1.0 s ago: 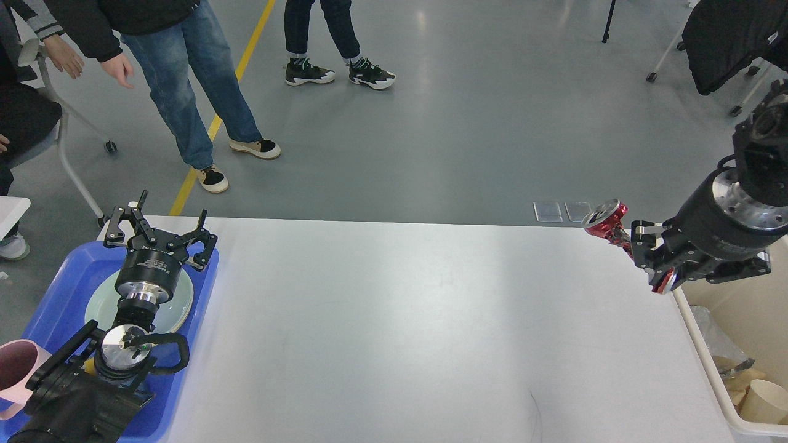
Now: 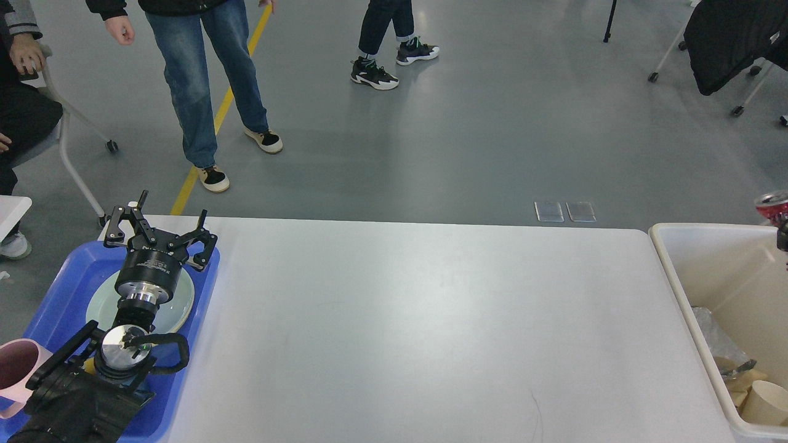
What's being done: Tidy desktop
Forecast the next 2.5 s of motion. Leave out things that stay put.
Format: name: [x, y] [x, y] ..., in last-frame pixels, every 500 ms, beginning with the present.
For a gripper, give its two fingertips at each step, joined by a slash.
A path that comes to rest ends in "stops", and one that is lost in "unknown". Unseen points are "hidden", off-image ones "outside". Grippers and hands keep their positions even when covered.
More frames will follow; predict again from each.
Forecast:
crushed red soda can: [783, 219] [764, 311] [737, 332] hidden hidden hidden
robot's right gripper: outside [772, 350]/[772, 350] [742, 342]/outside [742, 299]/[784, 338] [708, 183]/[692, 228] [676, 162]/[627, 192]

